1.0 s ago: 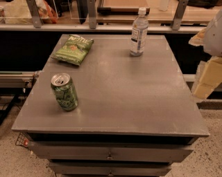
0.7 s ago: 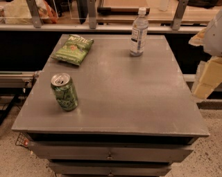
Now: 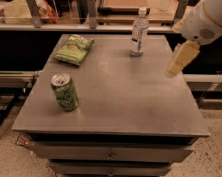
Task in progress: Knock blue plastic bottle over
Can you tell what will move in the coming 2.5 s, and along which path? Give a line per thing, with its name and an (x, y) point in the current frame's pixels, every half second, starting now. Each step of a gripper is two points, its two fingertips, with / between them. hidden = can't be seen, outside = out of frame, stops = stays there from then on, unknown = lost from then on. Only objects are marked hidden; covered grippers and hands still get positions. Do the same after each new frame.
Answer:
clear plastic water bottle: (139, 34) (139, 34) (139, 34) (138, 33) (132, 33) (107, 43)
robot gripper: (168, 75)/(172, 29) (153, 62)/(163, 24) (141, 54)/(154, 21) (130, 47)/(145, 20) (122, 44)/(137, 21) (120, 49)/(132, 26)

